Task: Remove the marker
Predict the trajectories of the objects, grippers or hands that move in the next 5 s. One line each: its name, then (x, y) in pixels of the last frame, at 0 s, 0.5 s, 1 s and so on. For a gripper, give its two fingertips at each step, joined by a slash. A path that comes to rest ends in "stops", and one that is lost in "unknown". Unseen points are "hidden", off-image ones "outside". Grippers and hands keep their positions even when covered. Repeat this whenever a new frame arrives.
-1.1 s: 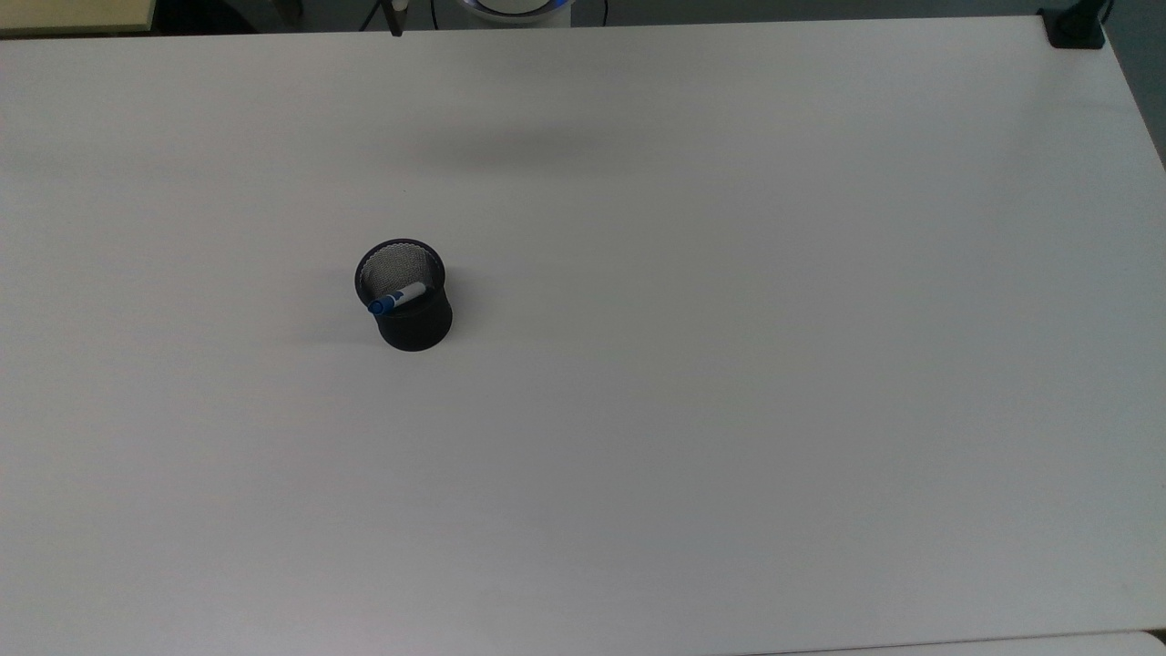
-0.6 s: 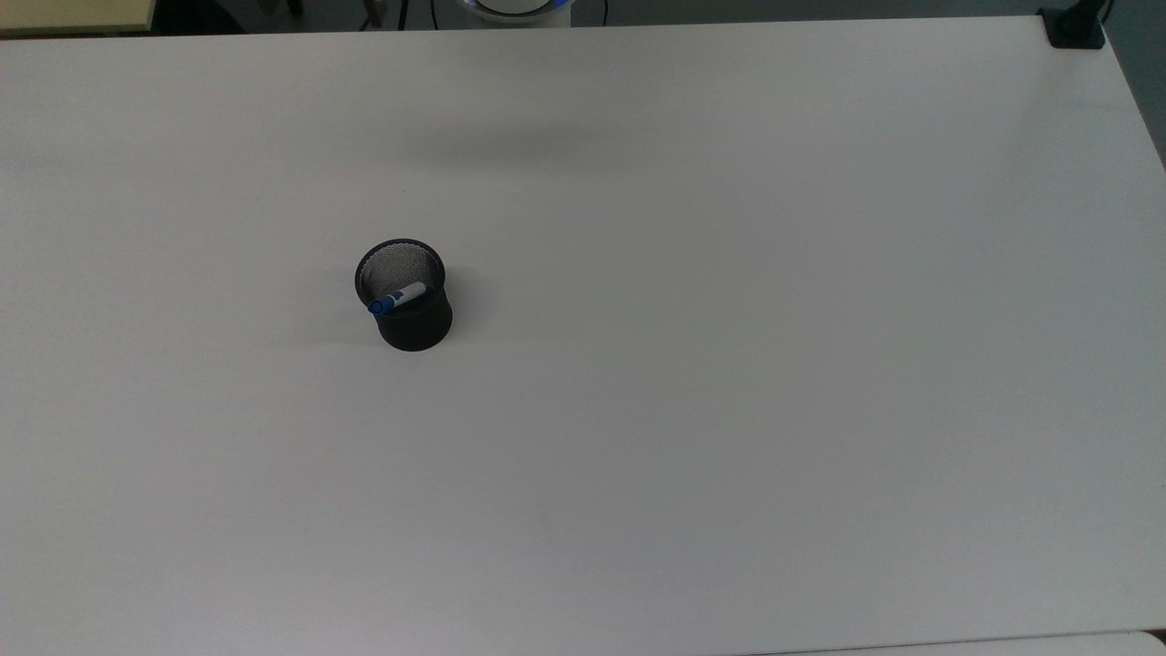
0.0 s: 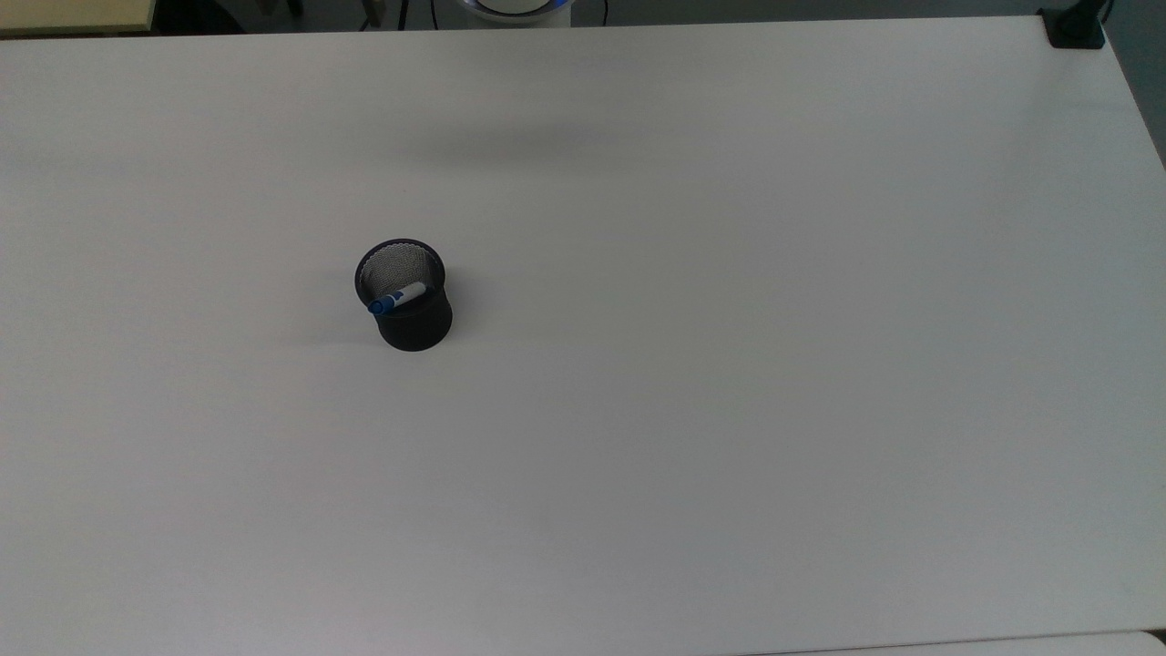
blue and white marker: (401, 297) (401, 297) (401, 297) (401, 297) (401, 297) (401, 297) (401, 297) (400, 298) (399, 299) (386, 293) (355, 263)
gripper: (276, 12)/(373, 22) (271, 11)/(369, 20) (266, 55)/(364, 66) (288, 179)/(378, 198) (334, 263)/(413, 280) (368, 298)/(419, 309) (362, 302)/(405, 311) (372, 306)/(393, 311) (374, 307)/(390, 310) (353, 297)/(371, 300) (317, 247)/(337, 251)

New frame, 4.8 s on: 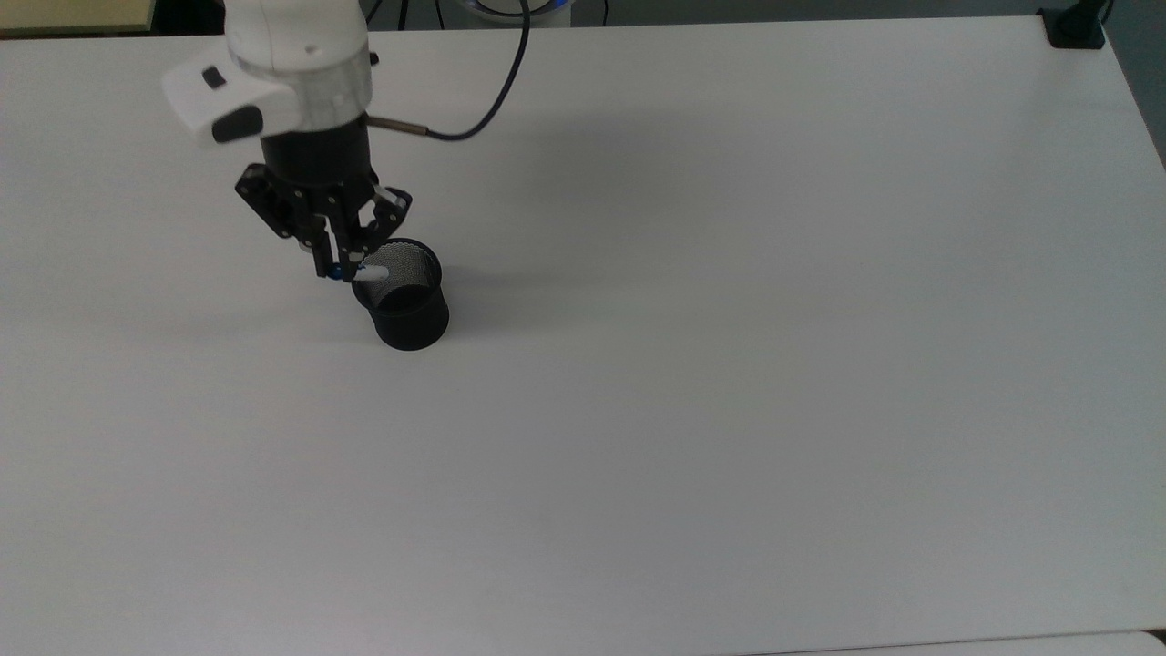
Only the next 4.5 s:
blue and white marker: (359, 273) (350, 250) (425, 219) (503, 184) hidden hidden hidden (565, 226) stops
gripper: (328, 269)/(347, 272) (314, 238)/(334, 242) (392, 216)/(411, 218) (504, 211)/(521, 211) (555, 251)/(571, 250) (566, 267)/(585, 265) (541, 270)/(593, 268) (411, 179)/(506, 186) (326, 94)/(424, 103) (321, 94)/(419, 103)

